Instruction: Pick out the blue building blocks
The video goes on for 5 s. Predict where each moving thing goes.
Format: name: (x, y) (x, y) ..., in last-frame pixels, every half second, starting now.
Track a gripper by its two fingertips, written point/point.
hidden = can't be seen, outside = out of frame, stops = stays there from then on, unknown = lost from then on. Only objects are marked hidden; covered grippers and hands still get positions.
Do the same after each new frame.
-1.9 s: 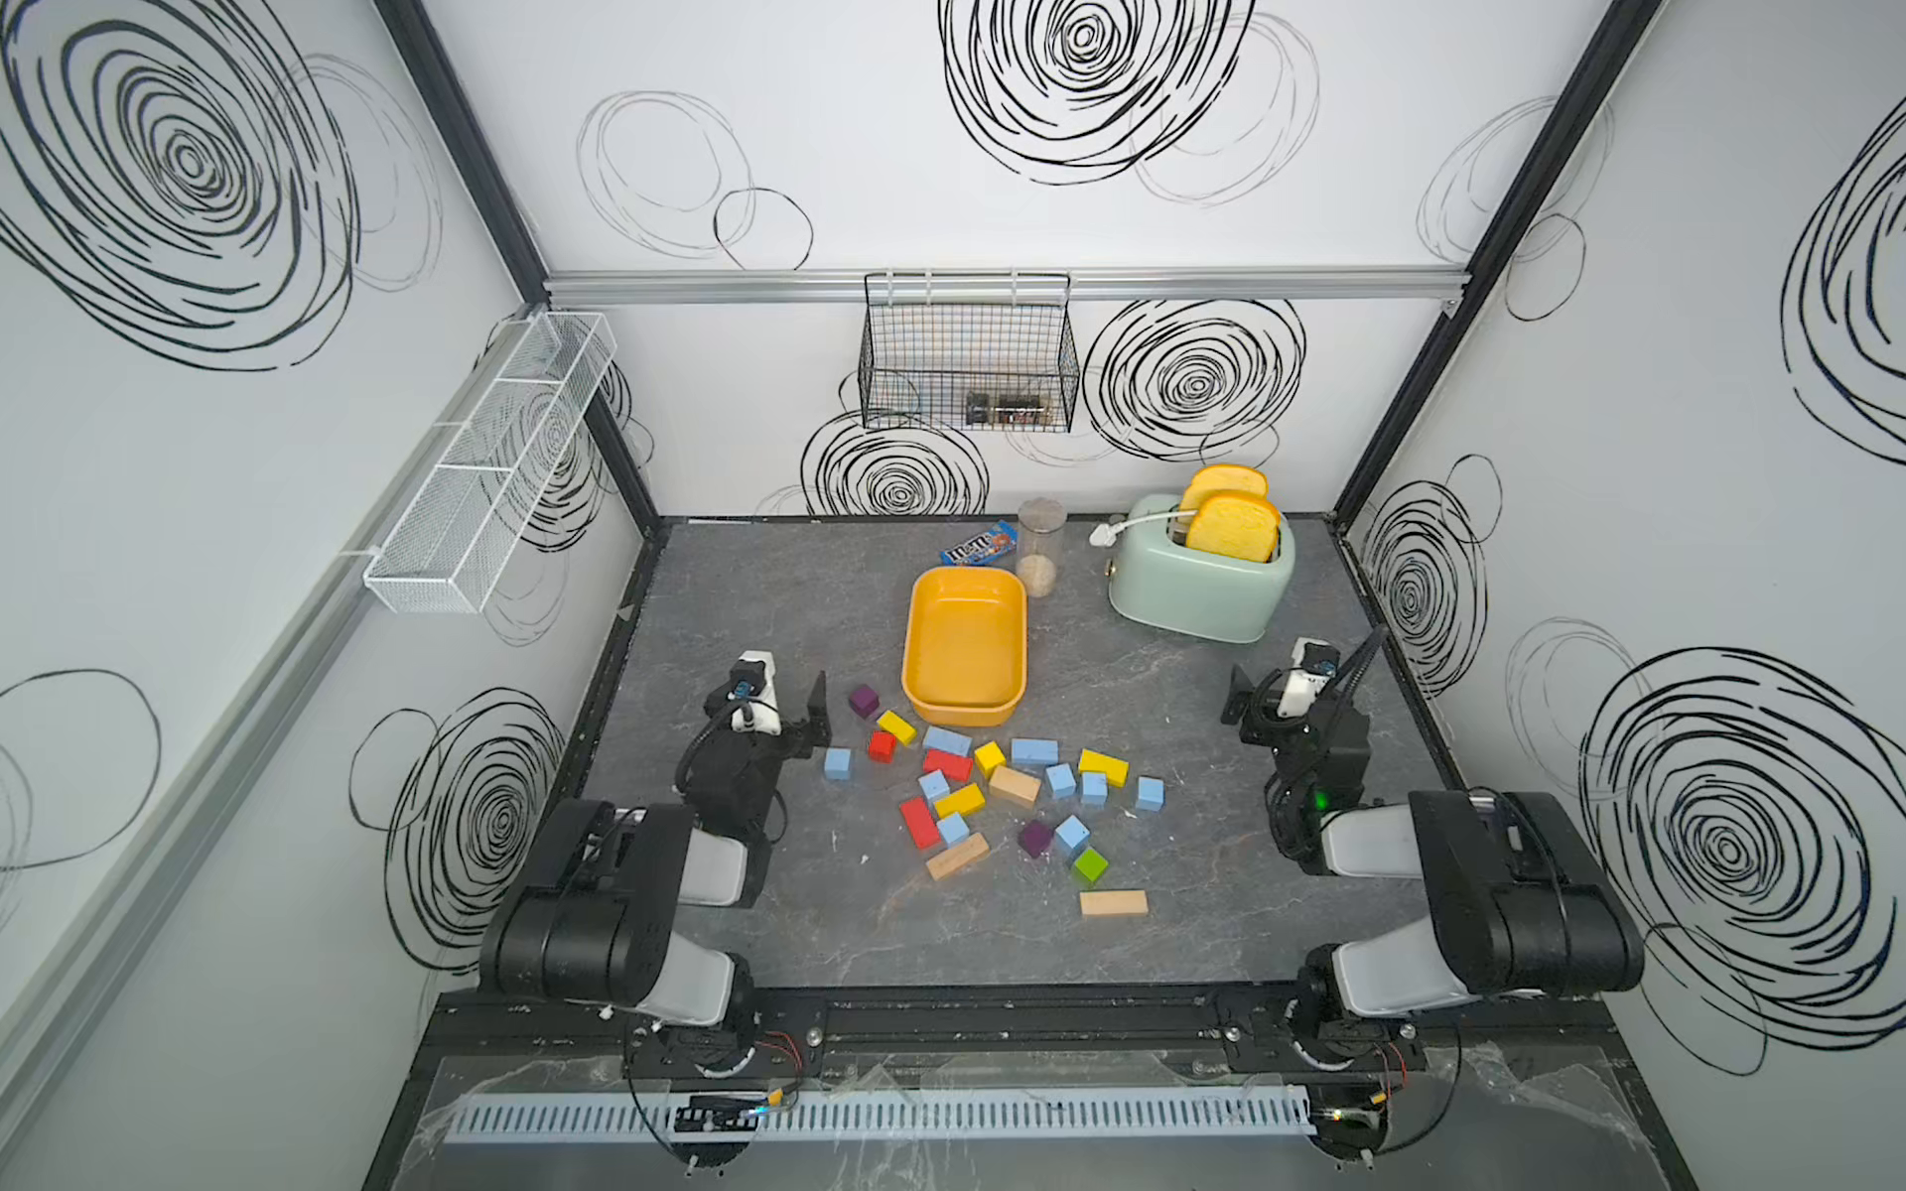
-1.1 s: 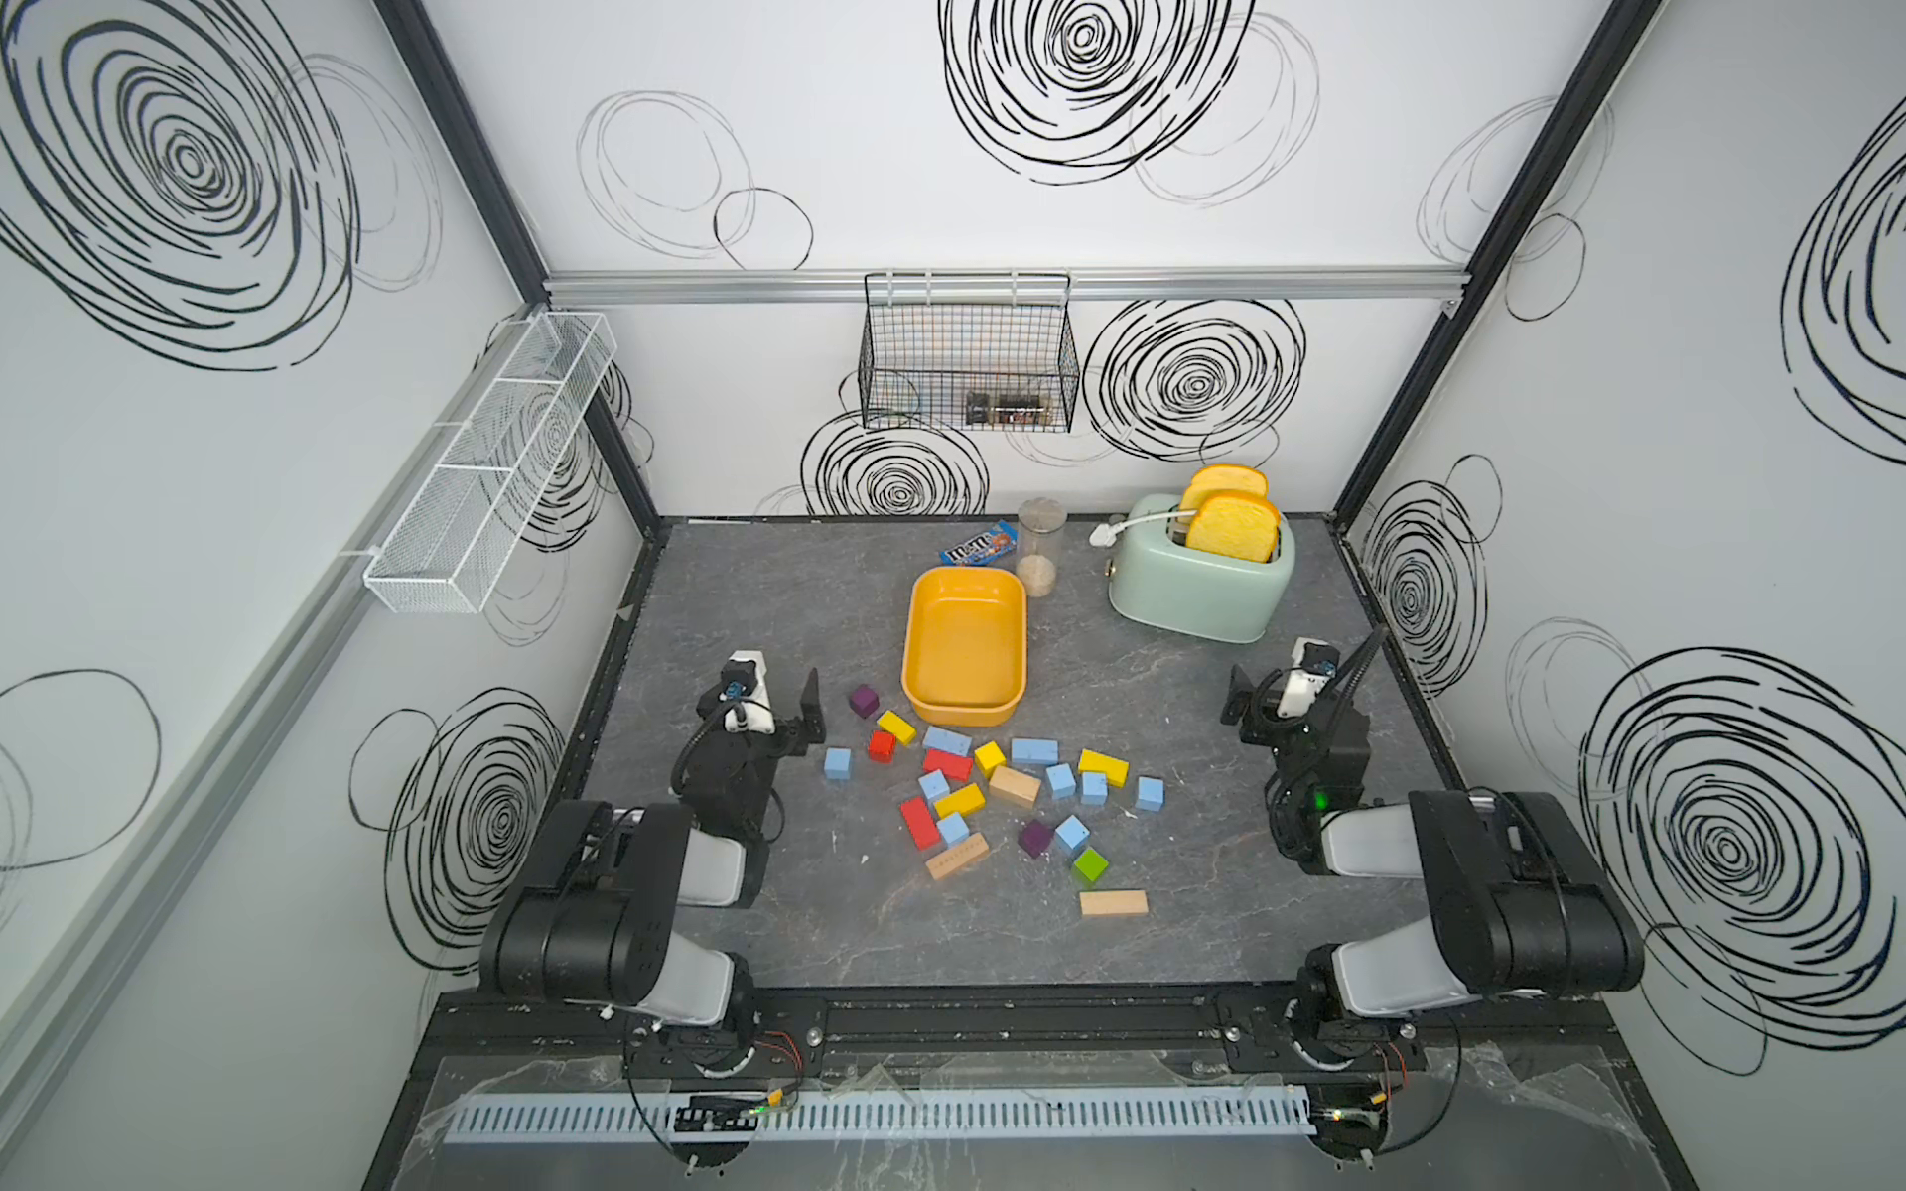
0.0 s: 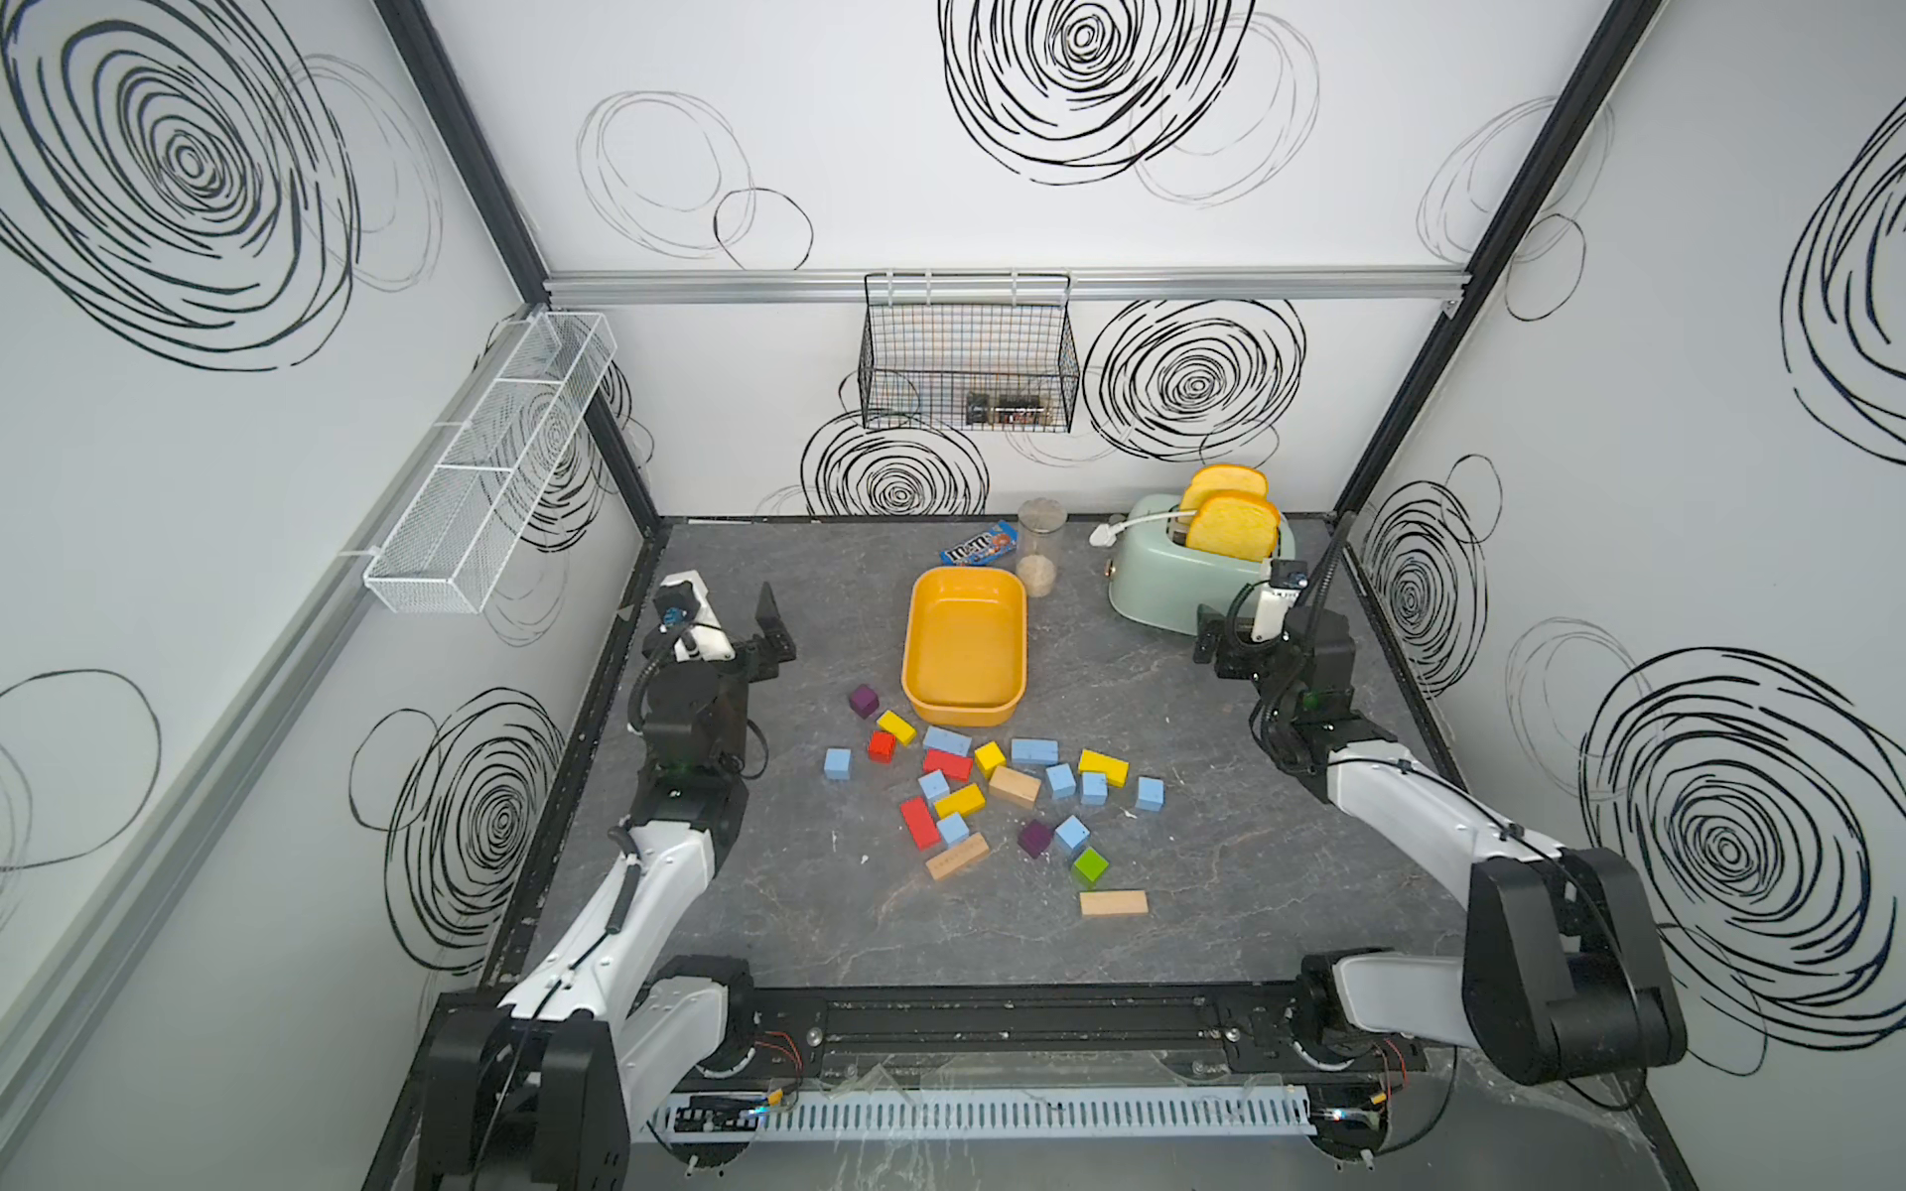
left gripper: (768, 584)/(685, 593) (783, 548)/(742, 551) (825, 639)/(803, 633) (855, 734)/(837, 702) (857, 760)/(839, 729) (855, 775)/(838, 748) (852, 777)/(834, 750) (847, 775)/(834, 752) (846, 772)/(834, 753) (848, 753)/(837, 735) (869, 683)/(858, 665)
right gripper: (1200, 607)/(1251, 613) (1150, 625)/(1188, 634) (1092, 670)/(1130, 720) (1060, 724)/(1108, 774) (1058, 726)/(1106, 774) (1057, 729)/(1105, 776) (1055, 732)/(1105, 780) (1054, 735)/(1105, 782) (1047, 745)/(1100, 793) (1032, 763)/(1091, 808) (1025, 729)/(1082, 776)

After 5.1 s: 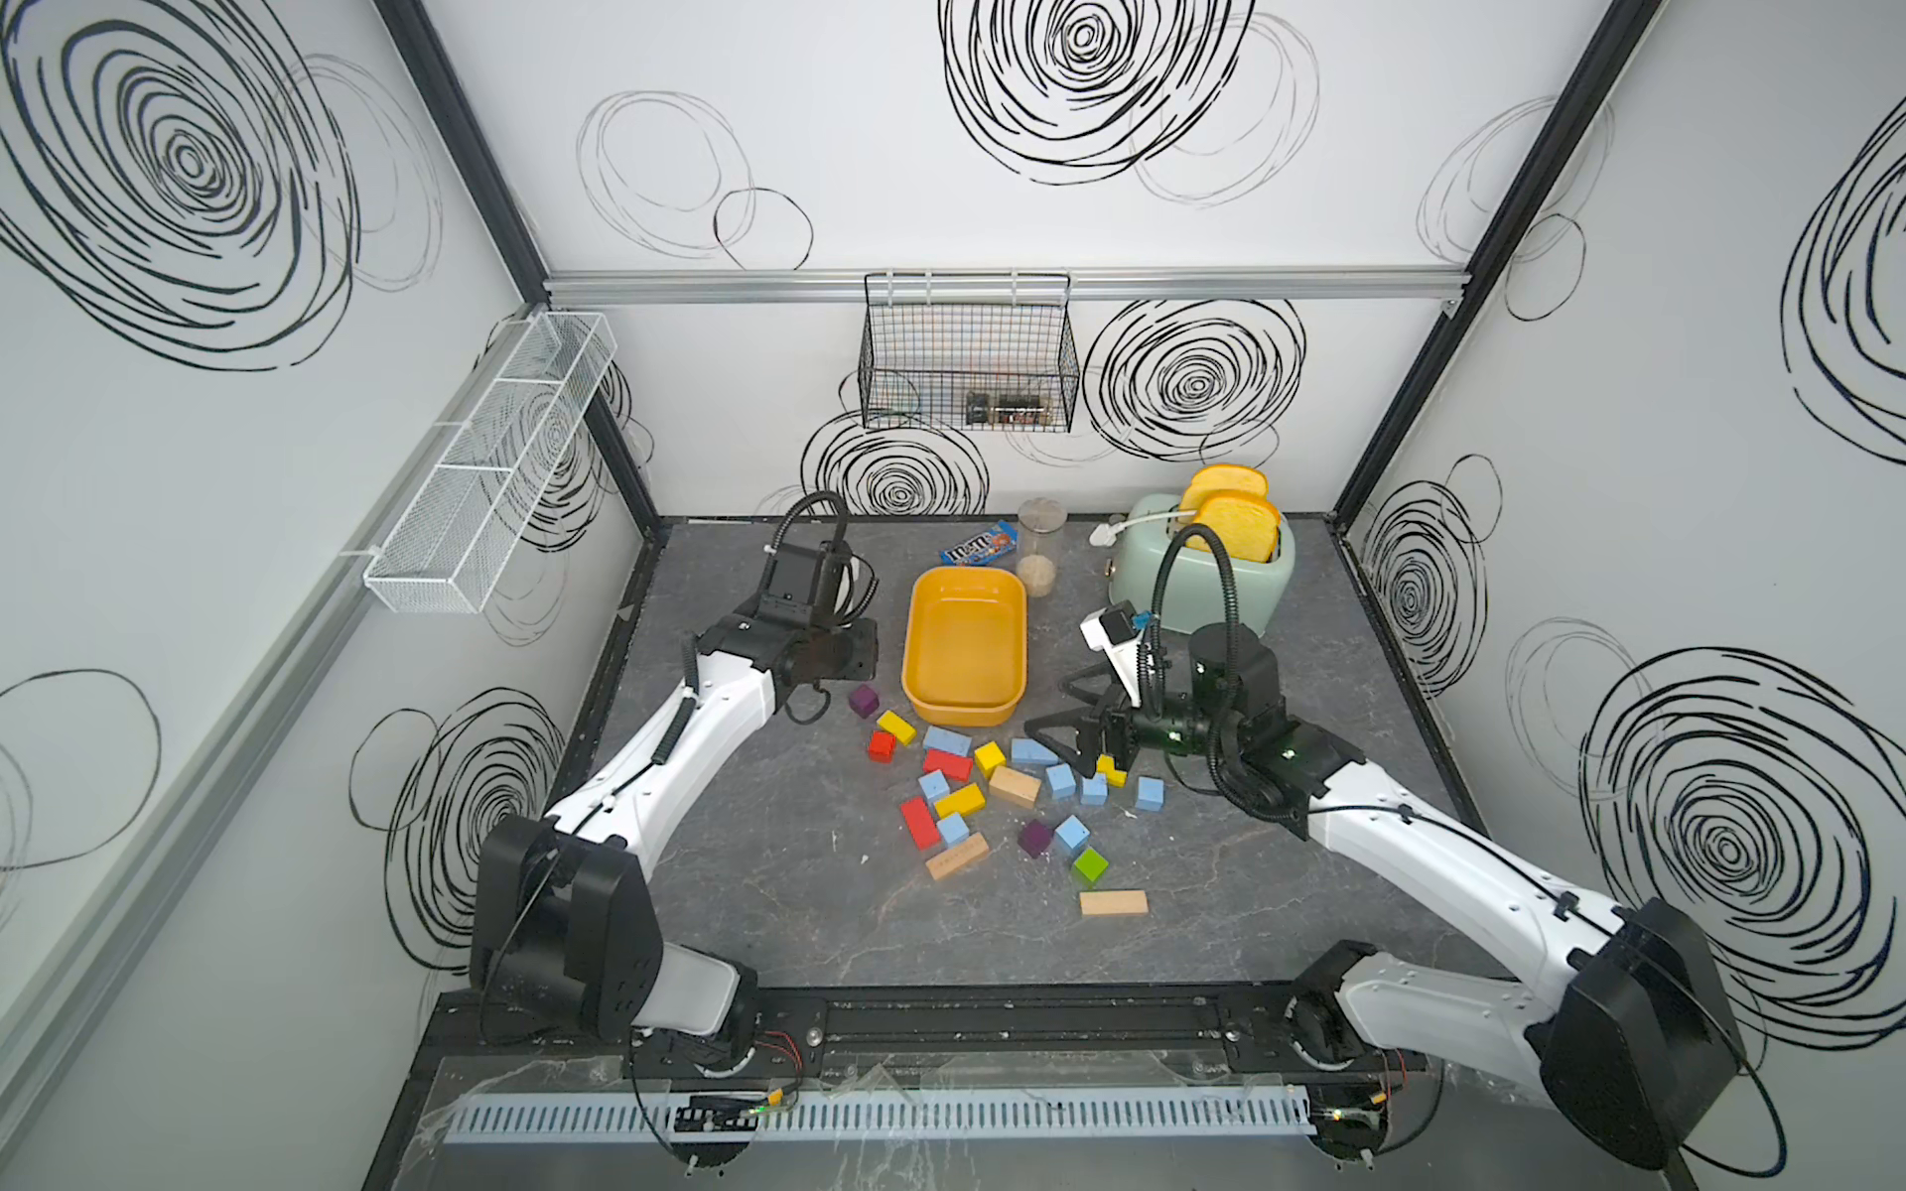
left gripper: (873, 673)/(861, 655) (920, 652)/(911, 634) (965, 655)/(956, 637) (982, 658)/(968, 642) (986, 658)/(971, 643) (992, 660)/(969, 639) (998, 654)/(976, 631) (982, 676)/(972, 644) (959, 768)/(953, 735) (959, 795)/(947, 762) (950, 801)/(935, 771)
right gripper: (1024, 724)/(1081, 771) (1048, 676)/(1099, 727) (1054, 673)/(1102, 721) (1054, 675)/(1102, 721) (1054, 676)/(1102, 721) (1054, 676)/(1102, 721) (1057, 679)/(1105, 728) (1057, 697)/(1108, 748) (1060, 759)/(1114, 810) (1057, 780)/(1111, 831) (1054, 777)/(1105, 828)

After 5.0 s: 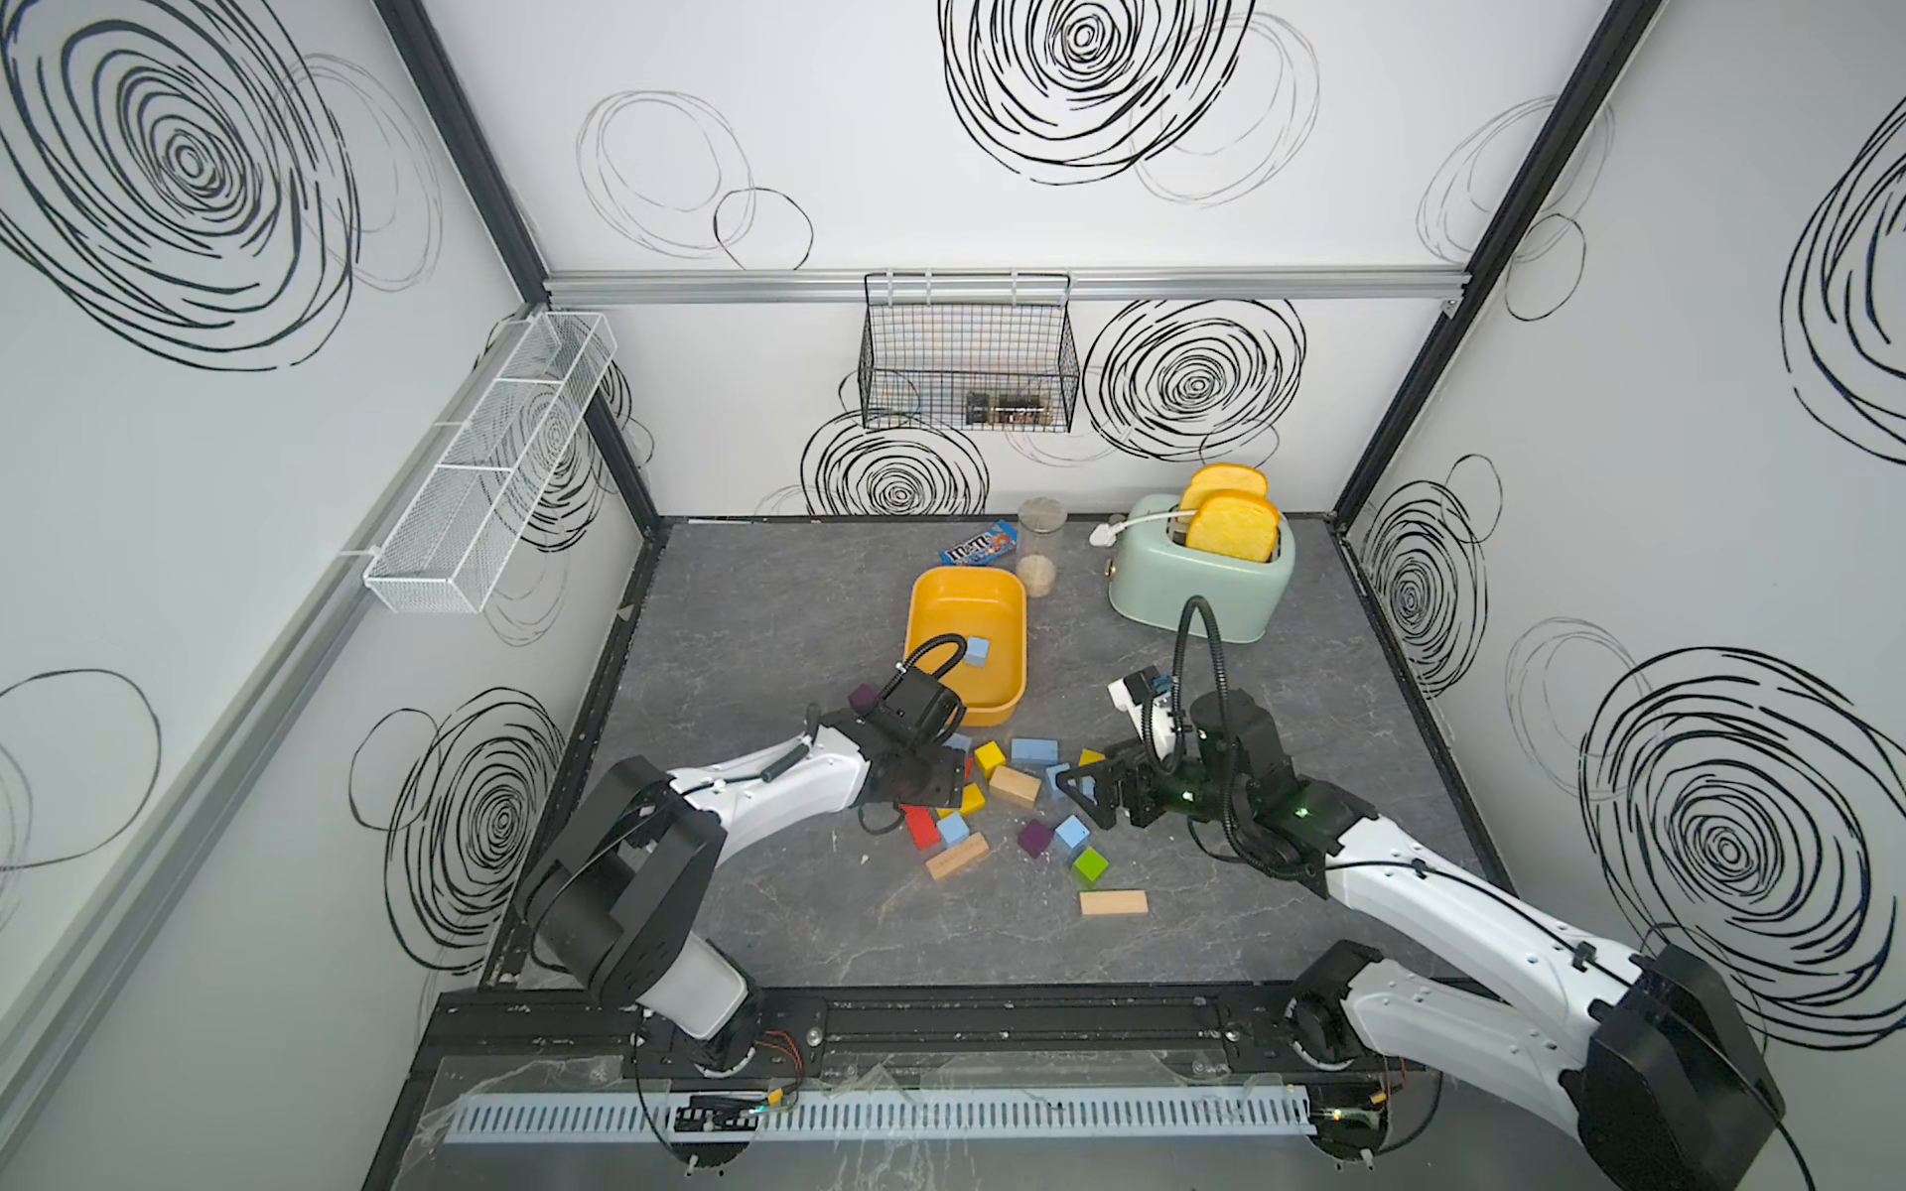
left gripper: (950, 801)/(935, 771) (945, 803)/(930, 774) (938, 799)/(927, 774) (931, 795)/(922, 774) (929, 795)/(920, 774) (929, 795)/(920, 774) (926, 795)/(917, 774) (920, 789)/(911, 768) (914, 756)/(905, 735) (930, 678)/(921, 660) (951, 646)/(940, 628)
right gripper: (1054, 777)/(1105, 828) (1052, 777)/(1102, 825) (1050, 777)/(1101, 825) (1047, 777)/(1098, 825) (1045, 778)/(1095, 826) (1043, 780)/(1093, 827) (1042, 780)/(1093, 828) (1042, 774)/(1090, 819) (1045, 756)/(1093, 804) (1086, 692)/(1131, 746) (1093, 664)/(1137, 717)

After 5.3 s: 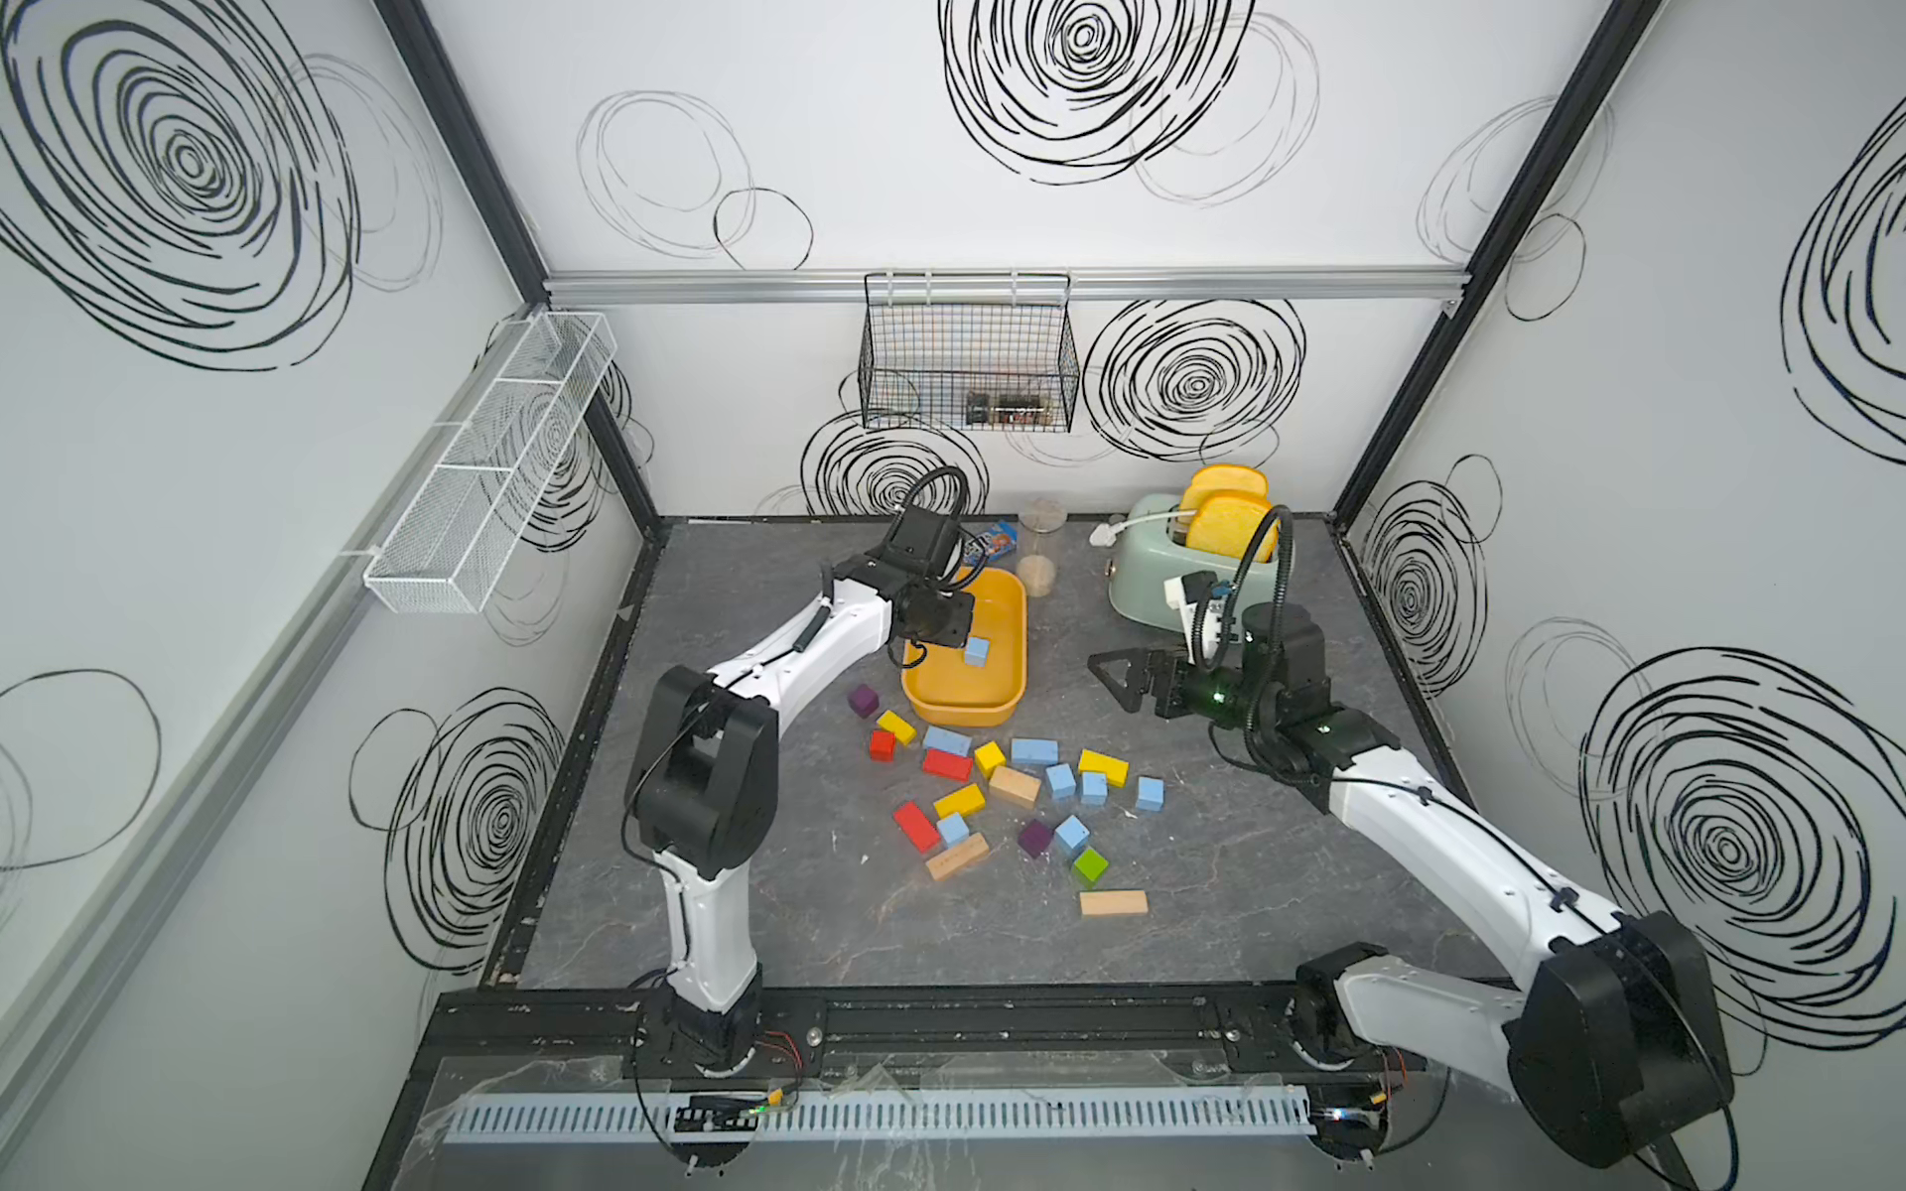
left gripper: (965, 640)/(953, 622) (975, 627)/(961, 612) (972, 625)/(957, 610) (971, 625)/(956, 610) (975, 625)/(954, 608) (981, 605)/(961, 582) (985, 629)/(982, 587) (982, 715)/(1003, 664) (977, 825)/(1021, 774) (970, 844)/(1021, 794) (963, 863)/(1021, 815)
right gripper: (1087, 658)/(1132, 709) (1077, 671)/(1121, 717) (1075, 678)/(1120, 725) (1075, 681)/(1120, 729) (1075, 682)/(1120, 729) (1089, 680)/(1130, 728) (1113, 684)/(1144, 730) (1128, 707)/(1153, 747) (1138, 738)/(1158, 771) (1138, 755)/(1154, 786) (1138, 771)/(1150, 801)

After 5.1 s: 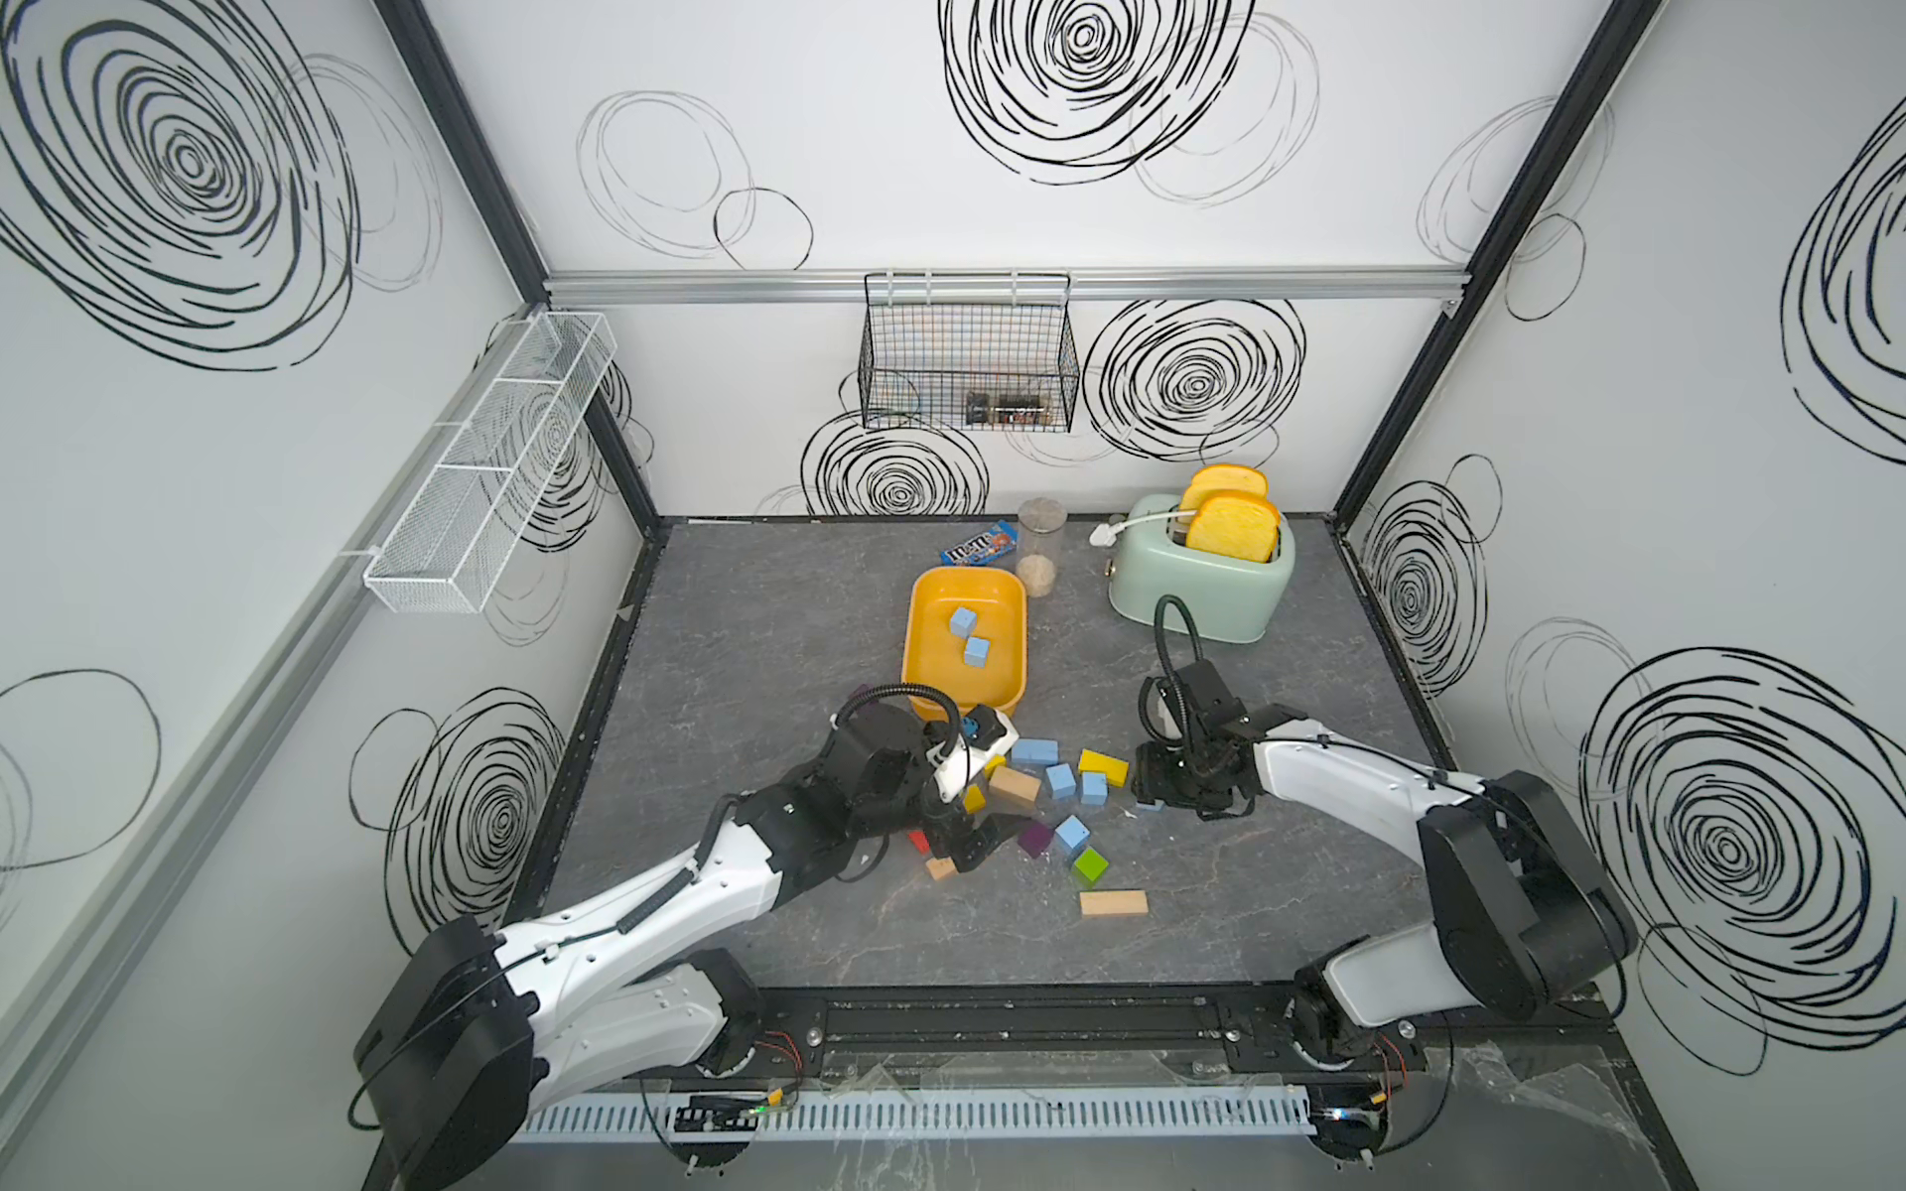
light blue cube: (1150, 792) hidden hidden hidden hidden (1138, 664) hidden hidden hidden hidden hidden
left gripper: (962, 866)/(1021, 819) (965, 869)/(1024, 822) (965, 869)/(1024, 822) (951, 829)/(1007, 776) (937, 789)/(990, 730) (924, 754)/(974, 692) (913, 743)/(957, 680) (905, 749)/(945, 685) (899, 762)/(934, 698) stops
right gripper: (1138, 774)/(1150, 804) (1144, 780)/(1153, 804) (1144, 780)/(1153, 804) (1137, 735)/(1150, 758) (1131, 691)/(1148, 713) (1116, 648)/(1137, 669) (1070, 615)/(1089, 634) (1023, 601)/(1041, 619) (989, 601)/(1007, 619) (975, 616)/(996, 626) (973, 629)/(996, 629)

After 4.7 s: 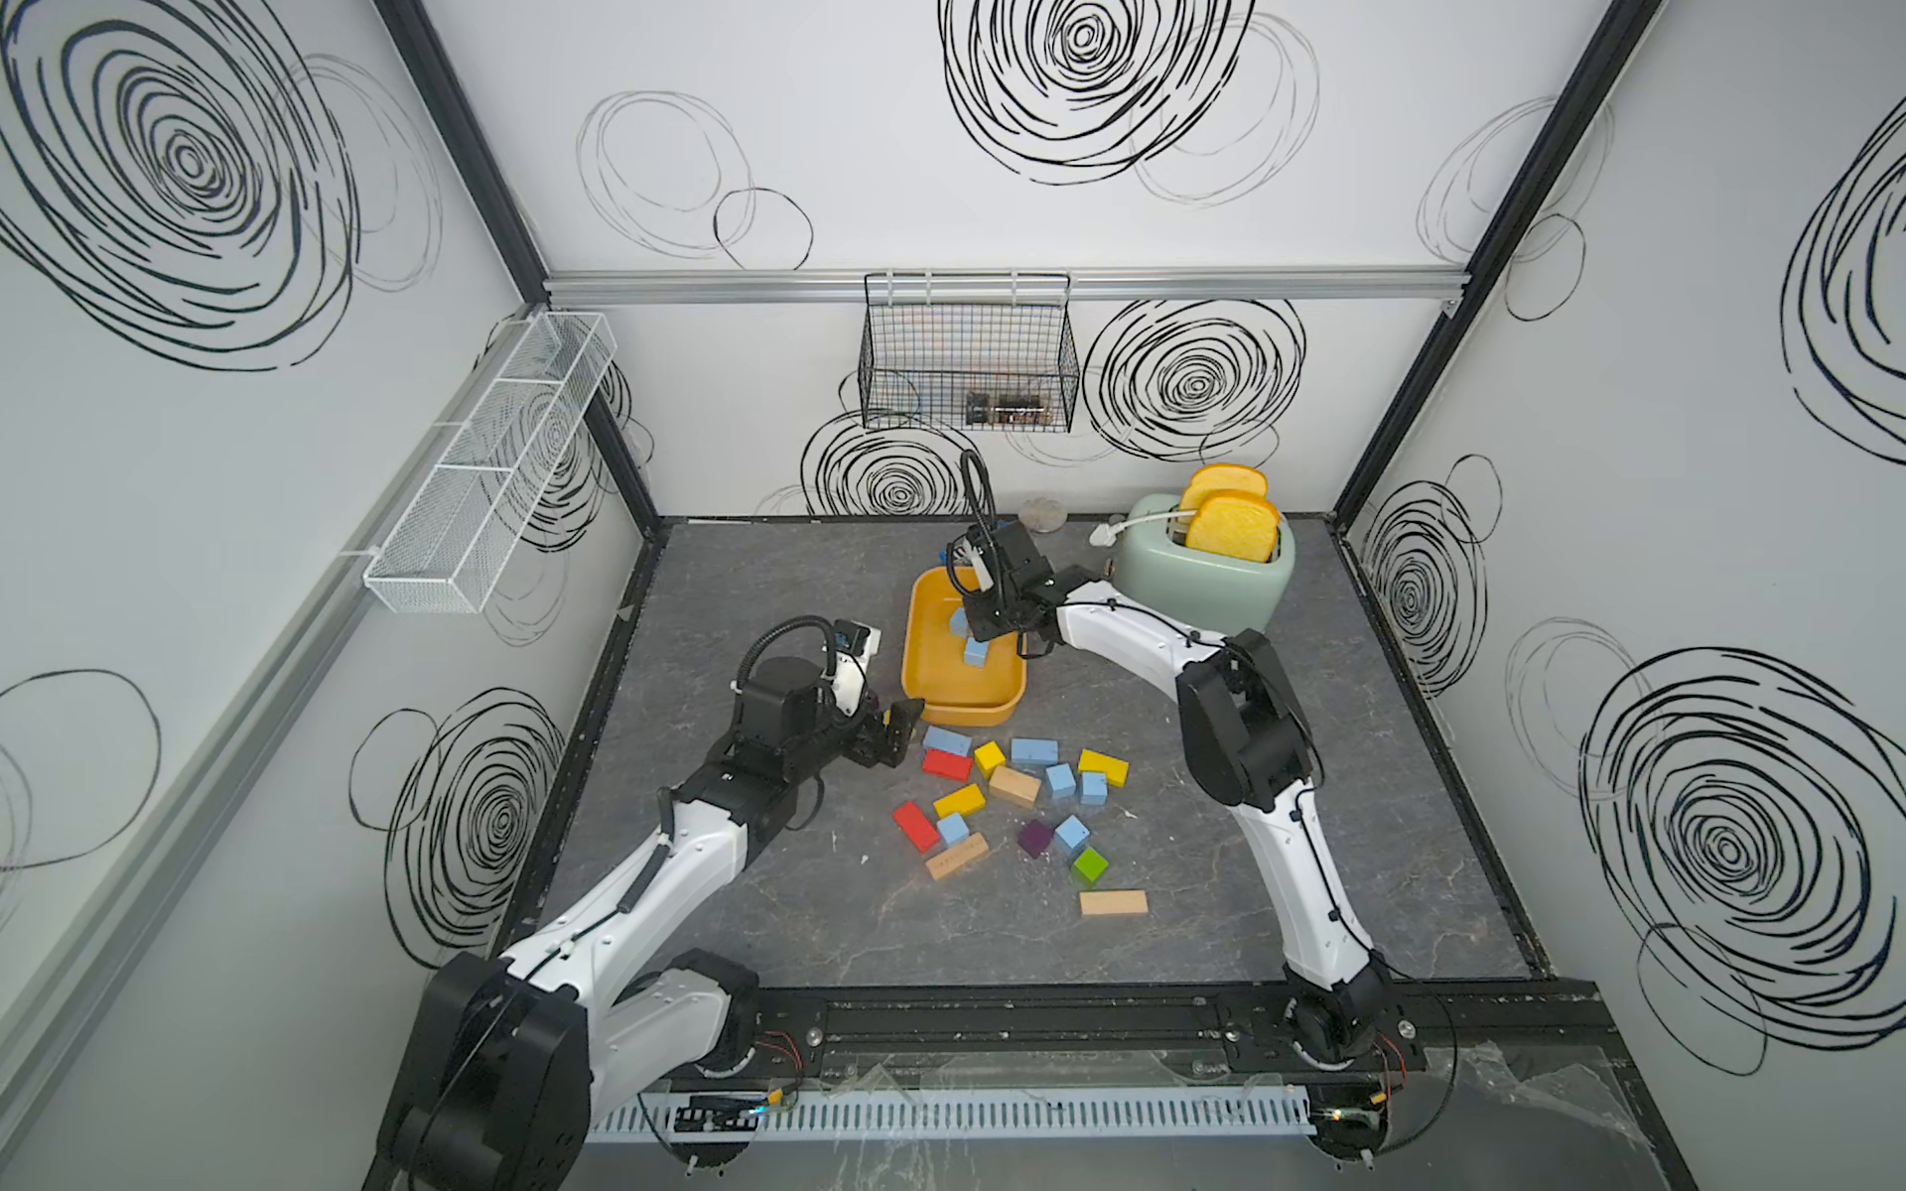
left gripper: (894, 762)/(923, 700) (894, 759)/(920, 697) (894, 759)/(920, 697) (891, 760)/(918, 698) (885, 761)/(912, 696) (890, 779)/(923, 712) (917, 825)/(963, 763) (936, 852)/(987, 794) (942, 859)/(994, 802) stops
right gripper: (971, 625)/(995, 631) (974, 631)/(998, 628) (972, 633)/(1002, 626) (962, 631)/(998, 621) (967, 607)/(996, 616) (1014, 585)/(1035, 627) (1063, 638)/(1083, 679) (1085, 697)/(1103, 732) (1088, 727)/(1105, 758) (1085, 749)/(1099, 776) (1082, 770)/(1094, 794)

